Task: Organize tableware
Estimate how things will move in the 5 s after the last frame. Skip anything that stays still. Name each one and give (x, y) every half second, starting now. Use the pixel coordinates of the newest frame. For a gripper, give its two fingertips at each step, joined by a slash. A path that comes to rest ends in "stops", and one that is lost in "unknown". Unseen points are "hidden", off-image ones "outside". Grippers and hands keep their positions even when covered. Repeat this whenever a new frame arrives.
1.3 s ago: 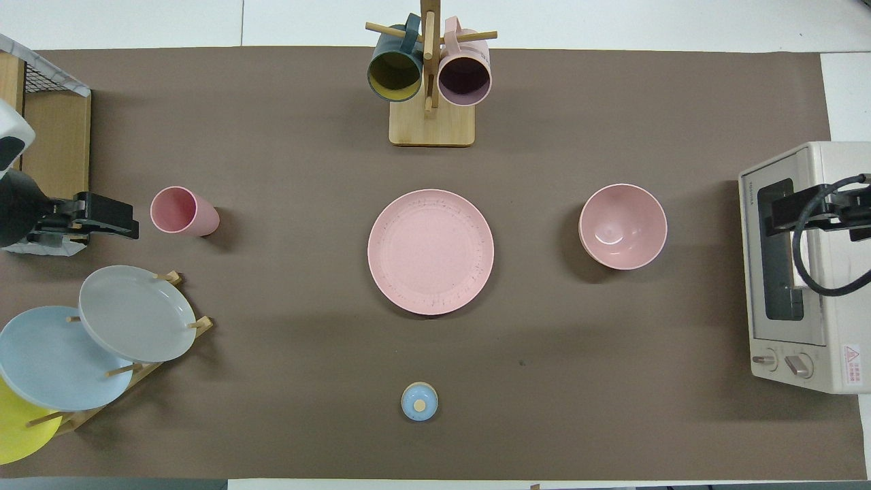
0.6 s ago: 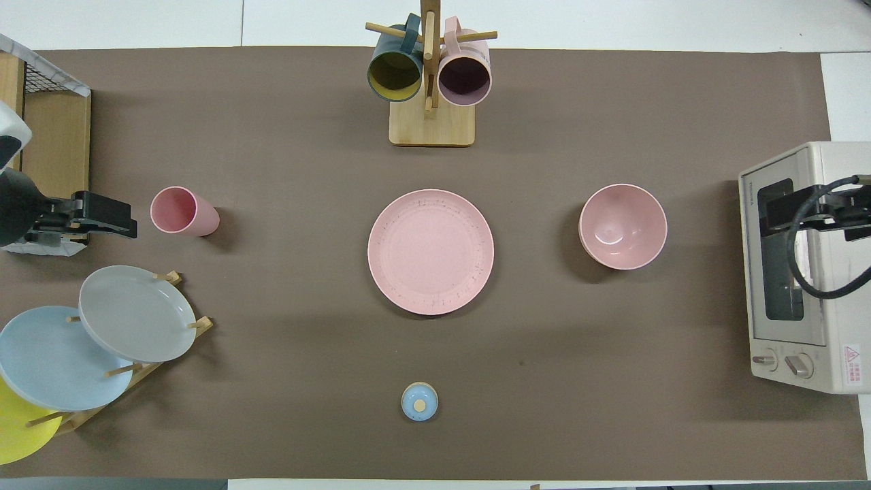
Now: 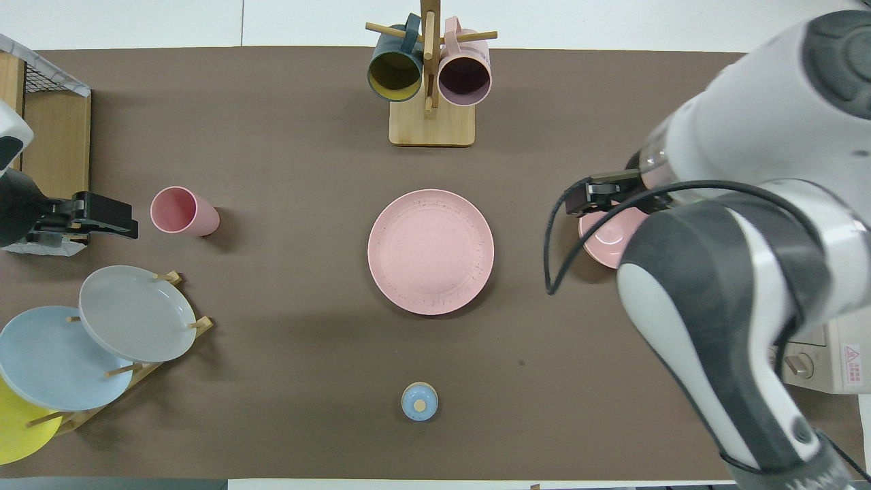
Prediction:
pink bowl: (623, 226) hidden hidden hidden hidden (426, 249) (426, 249) (426, 249) (426, 249) (426, 249) hidden
pink handleless cup: (184, 211) (184, 211) (184, 211) (184, 211) (184, 211) (184, 211) (184, 211) (184, 211) (184, 211) (184, 214) (161, 210)
robot's left gripper: (128, 228)/(56, 237) (129, 228)/(57, 237) (129, 228)/(57, 236) (128, 227)/(56, 236) (133, 227)/(67, 234) (189, 191)/(129, 198) (218, 186)/(167, 193) (219, 197)/(169, 204) (218, 207)/(182, 212) (199, 208)/(197, 209) (180, 203)/(177, 204)
robot's right gripper: (648, 203)/(580, 208) (604, 202)/(551, 206) (593, 233)/(553, 236) (586, 241)/(578, 242) (553, 226)/(551, 227) (395, 250)/(393, 250) (382, 257)/(380, 257) (391, 247)/(389, 247) (387, 252)/(384, 252) (400, 249)/(371, 249) (452, 217)/(393, 216)

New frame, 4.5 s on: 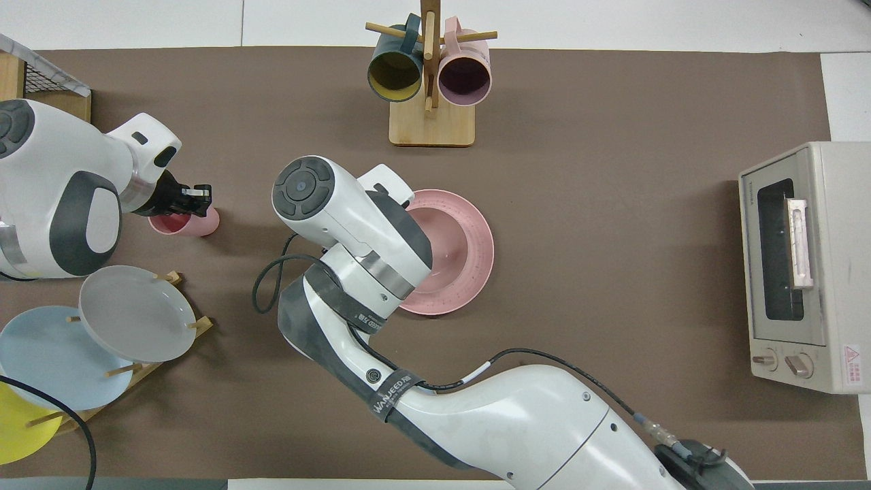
pink handleless cup: (184, 214) (160, 210) (262, 229) (392, 274) hidden hidden hidden hidden (426, 248) stops
robot's left gripper: (199, 208)/(197, 209) (180, 203)/(177, 204) (293, 222)/(290, 223) (422, 263)/(419, 264) (452, 255)/(449, 256) (450, 248)/(447, 249) (445, 243)/(443, 244) (446, 244)/(442, 245) (465, 236)/(421, 251) (411, 209)/(354, 228) (237, 181)/(172, 192)
robot's right gripper: (401, 249)/(371, 249) (455, 216)/(396, 214) (622, 163)/(552, 158) (771, 194)/(696, 190) (855, 217)/(779, 213) (870, 224)/(792, 220) stops

